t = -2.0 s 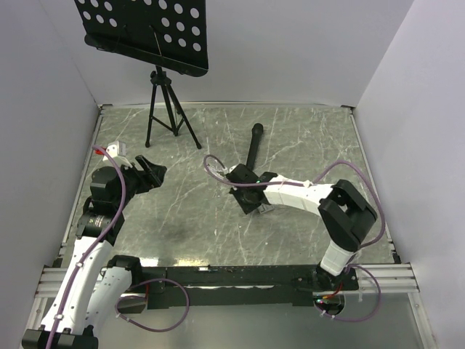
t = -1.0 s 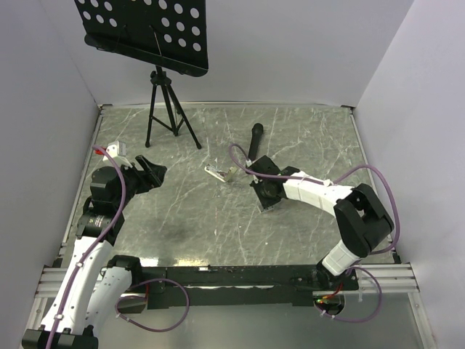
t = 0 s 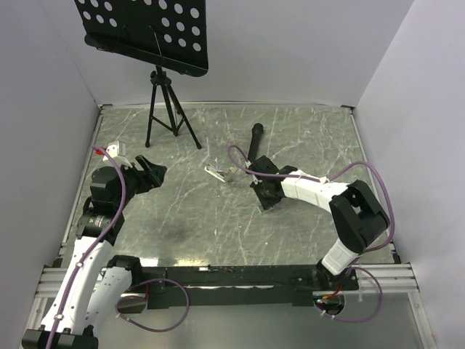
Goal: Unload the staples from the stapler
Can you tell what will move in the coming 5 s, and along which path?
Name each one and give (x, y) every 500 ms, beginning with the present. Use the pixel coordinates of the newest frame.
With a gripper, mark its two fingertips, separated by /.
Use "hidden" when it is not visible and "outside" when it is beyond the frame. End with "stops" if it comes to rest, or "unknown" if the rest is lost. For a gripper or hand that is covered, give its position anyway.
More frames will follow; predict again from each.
robot's left gripper: (147, 172)/(165, 167) (147, 172)/(165, 167) (147, 172)/(165, 167) (146, 172)/(164, 167) (135, 178)/(155, 166) (116, 189)/(132, 168) (94, 216)/(98, 190) (93, 220)/(93, 220) (104, 216)/(104, 216) (105, 213)/(105, 213) (111, 205)/(111, 205)
robot's right gripper: (265, 207)/(268, 205) (265, 206)/(268, 204) (263, 207)/(269, 203) (259, 205)/(279, 197) (255, 207)/(274, 200) (253, 210)/(273, 204) (248, 207)/(269, 200) (252, 197)/(274, 191) stops

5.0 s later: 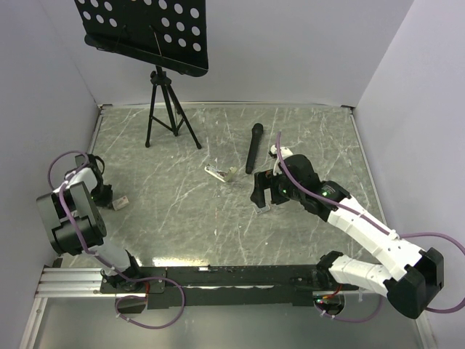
small white staple box: (121, 203) (132, 203) (161, 213) (163, 214) (163, 214) (166, 215) (173, 220) (176, 221) stops
robot's left gripper: (110, 206)/(110, 206) (121, 199)/(121, 199) (149, 209)/(149, 209) (146, 209)/(146, 209) (147, 210)/(147, 210) (157, 210)/(157, 210) (162, 220)/(162, 220) (166, 227)/(166, 227) (155, 187)/(162, 180) (147, 173)/(171, 164) (156, 180)/(176, 173)
robot's right gripper: (251, 198)/(273, 191) (252, 198)/(274, 191) (252, 199)/(274, 192) (253, 201)/(275, 195) (253, 202)/(275, 196) (254, 202)/(276, 196) (254, 203)/(276, 197) (253, 204)/(275, 198) (252, 209)/(274, 204) (252, 212)/(273, 206) (248, 212)/(269, 206)

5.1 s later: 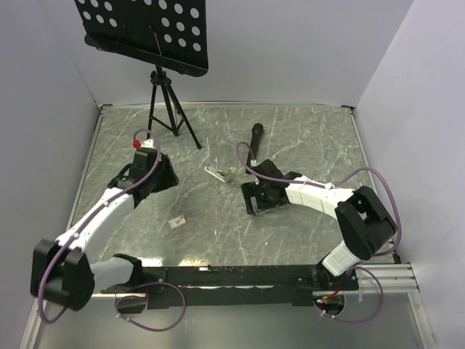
small tray of silver staples: (261, 209) (257, 210) (249, 212) (240, 214) (239, 213) (238, 213) hidden hidden hidden hidden hidden
robot's left gripper: (164, 183)/(177, 179) (175, 197)/(176, 197) (179, 208)/(179, 208) (183, 210)/(183, 210) (185, 215)/(185, 215) (152, 190)/(163, 183) (143, 204)/(153, 192) (148, 212)/(153, 205) (156, 220)/(157, 218) (161, 225)/(162, 223) (164, 225)/(165, 224)
robot's right gripper: (248, 212)/(269, 206) (247, 211)/(267, 206) (238, 219)/(258, 212) (227, 225)/(247, 216) (226, 221)/(247, 212) (227, 213)/(244, 199) (228, 217)/(238, 205) (229, 216)/(236, 208) (229, 217)/(233, 211) (216, 226)/(223, 216) (222, 226)/(227, 218)

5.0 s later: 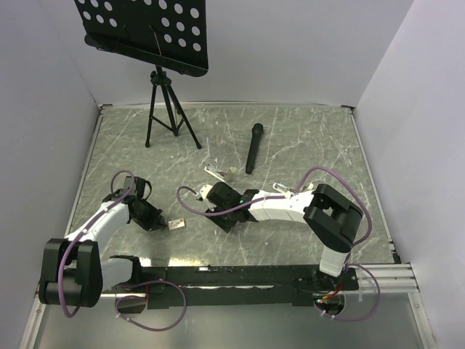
robot's left gripper: (164, 225)/(165, 224) (167, 225)/(168, 224) (170, 222)/(171, 221) (171, 221)/(171, 220) (171, 221)/(171, 220) (171, 221)/(171, 220) (171, 221)/(171, 220) (171, 221)/(172, 220) (172, 220)/(173, 220) stops
robot's right gripper: (222, 226)/(227, 218) (221, 225)/(225, 219) (210, 228)/(213, 221) (199, 230)/(203, 224) (193, 228)/(196, 222) stops

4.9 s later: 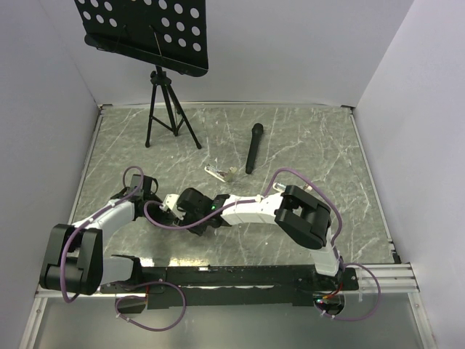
robot's left gripper: (175, 219)/(175, 218) (176, 218)/(176, 218) (170, 220)/(172, 218) (171, 220)/(172, 218) (173, 218)/(174, 217) (175, 218)/(176, 217) (178, 217)/(179, 216) (177, 216)/(179, 214) (163, 210)/(177, 201) (174, 215)/(195, 213) (179, 218)/(198, 219)
robot's right gripper: (191, 231)/(194, 224) (191, 228)/(194, 221) (197, 229)/(204, 216) (205, 230)/(212, 218) (200, 228)/(208, 216) (197, 226)/(204, 215) (193, 224)/(202, 213) (196, 219)/(206, 208) (213, 223)/(224, 214) (218, 220)/(239, 208) (229, 219)/(251, 209)

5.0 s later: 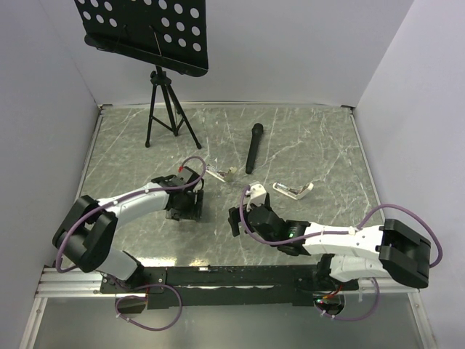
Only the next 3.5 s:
robot's left gripper: (179, 219)/(198, 220) (179, 218)/(197, 219) (180, 217)/(196, 218) (181, 218)/(195, 218) (180, 216)/(198, 217) (183, 185)/(207, 186) (172, 172)/(194, 181) (173, 172)/(194, 182)
robot's right gripper: (229, 218)/(251, 209) (229, 218)/(251, 208) (229, 218)/(251, 208) (229, 218)/(250, 208) (229, 218)/(250, 208) (233, 208)/(256, 199) (250, 199)/(273, 192) (247, 200)/(271, 193)

